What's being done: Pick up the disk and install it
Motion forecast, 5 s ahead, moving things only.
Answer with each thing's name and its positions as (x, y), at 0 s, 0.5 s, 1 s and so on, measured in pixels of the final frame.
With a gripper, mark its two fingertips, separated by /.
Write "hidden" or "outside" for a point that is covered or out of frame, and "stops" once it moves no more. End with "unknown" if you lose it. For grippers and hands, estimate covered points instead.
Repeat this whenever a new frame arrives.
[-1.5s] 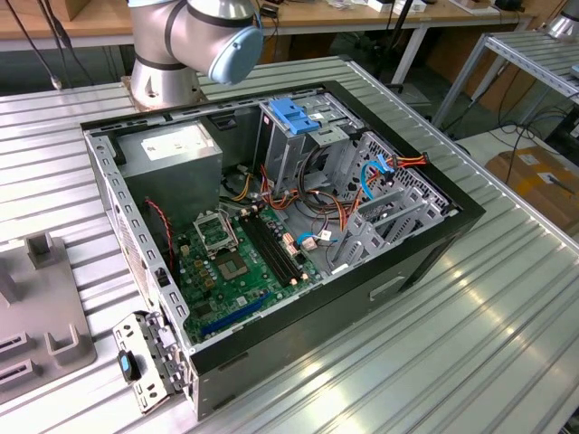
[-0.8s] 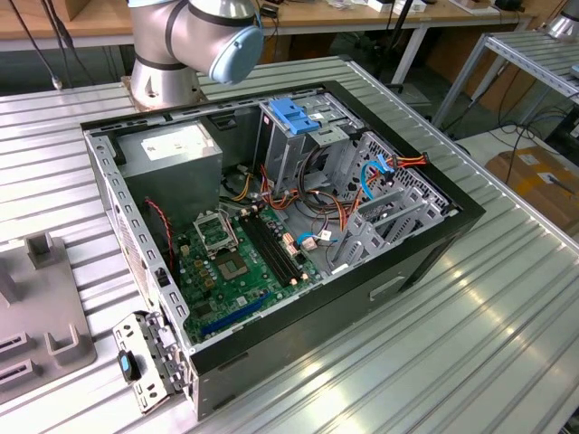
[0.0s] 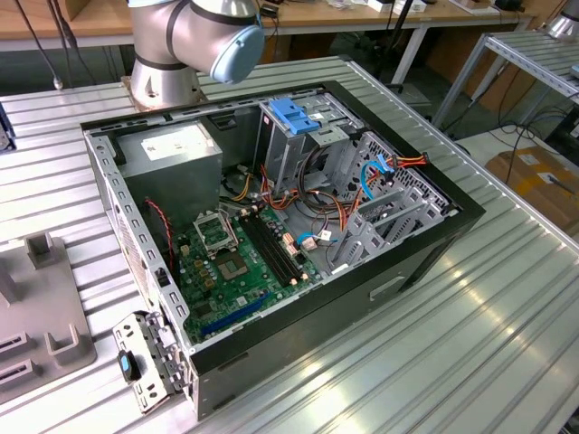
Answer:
hard drive in blue caddy: (0, 87) (0, 85) (0, 83) (0, 81) (0, 80) (0, 77) (0, 75) (3, 73) (9, 72) (18, 71) (26, 70)
gripper: outside outside outside outside outside outside outside outside outside outside (7, 20)/(11, 32)

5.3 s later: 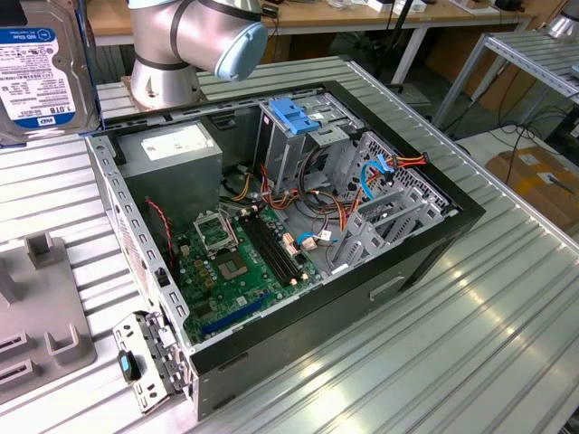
hard drive in blue caddy: (32, 70) (42, 69) (51, 67) (58, 67) (63, 66) (69, 66) (74, 65) (80, 65) (86, 64) (92, 64) (97, 63)
gripper: (16, 19)/(21, 31) (29, 18)/(33, 30) (40, 17)/(45, 29) (48, 17)/(54, 28) (55, 16)/(61, 27) (61, 16)/(67, 27) (67, 16)/(73, 26) (72, 16)/(78, 26) (78, 16)/(84, 26) (84, 16)/(90, 25) (93, 16)/(99, 25)

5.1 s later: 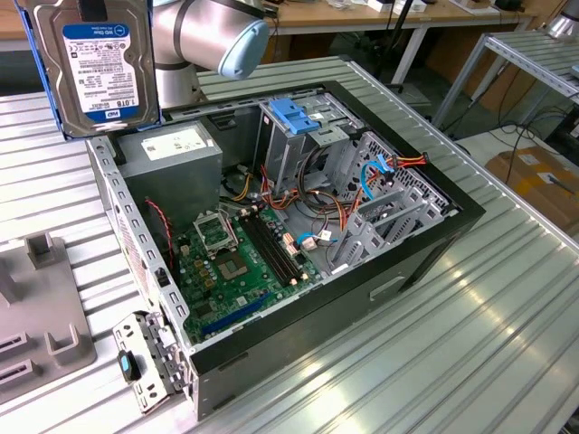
hard drive in blue caddy: (99, 63) (102, 63) (107, 63) (113, 61) (118, 61) (123, 61) (128, 61) (133, 60) (138, 60) stops
gripper: (93, 16)/(100, 25) (96, 16)/(103, 25) (102, 16)/(109, 24) (108, 16)/(115, 23) (113, 15)/(120, 23) (118, 15)/(125, 23) (124, 15)/(131, 22) (128, 15)/(136, 22) (133, 15)/(140, 22) stops

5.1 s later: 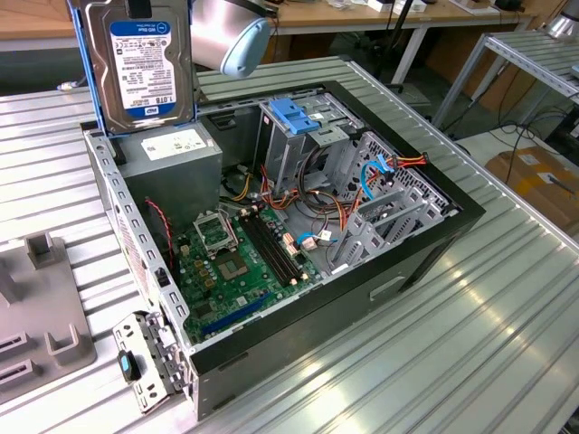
hard drive in blue caddy: (143, 60) (145, 59) (149, 59) (155, 58) (160, 57) (165, 57) (173, 55) (178, 55) (183, 54) (189, 53) (194, 53)
gripper: (137, 15)/(144, 21) (137, 15)/(145, 21) (143, 14)/(151, 21) (150, 14)/(158, 20) (156, 13)/(164, 19) (160, 13)/(168, 19) (166, 12)/(175, 18) (173, 12)/(182, 18) (180, 11)/(188, 17) (185, 11)/(194, 17) (189, 11)/(198, 16)

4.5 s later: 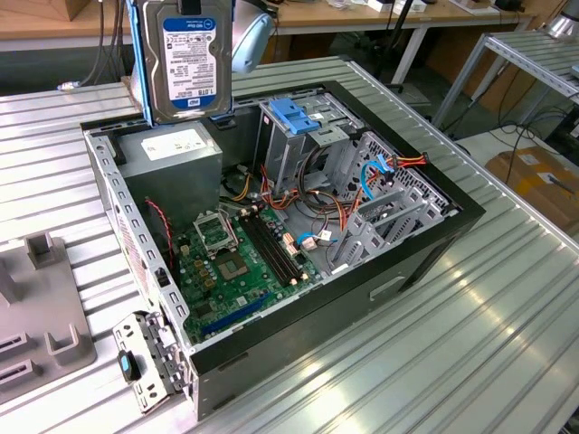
hard drive in blue caddy: (189, 53) (194, 53) (199, 53) (204, 52) (211, 52) (217, 51) (223, 51) (229, 50) (234, 50) (240, 49) (245, 48)
gripper: (185, 11)/(194, 17) (189, 11)/(198, 16) (194, 10)/(203, 16) (199, 10)/(208, 16) (207, 10)/(216, 15) (212, 9)/(222, 15) (220, 9)/(230, 14) (227, 9)/(237, 14) (233, 8)/(243, 14) (238, 8)/(249, 13) (244, 7)/(255, 13)

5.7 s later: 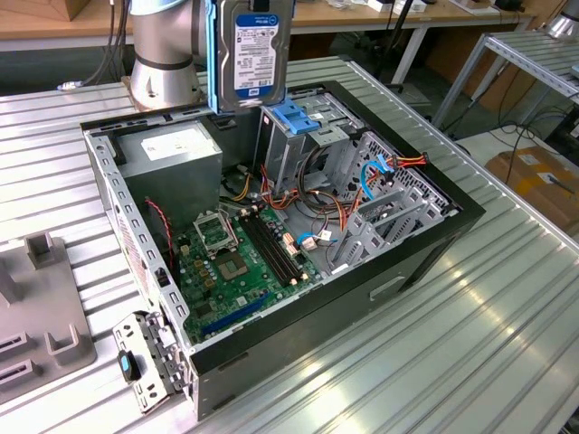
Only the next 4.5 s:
hard drive in blue caddy: (252, 48) (254, 48) (257, 47) (260, 47) (262, 47) (266, 46) (264, 44) (266, 41) (282, 40) (294, 39)
gripper: (251, 7)/(262, 12) (258, 7)/(269, 12) (260, 7)/(271, 11) (261, 7)/(272, 11) (261, 6)/(272, 11) (266, 6)/(277, 11) (263, 3)/(274, 9) (268, 1)/(279, 8) outside/(306, 6) (296, 0)/(307, 6)

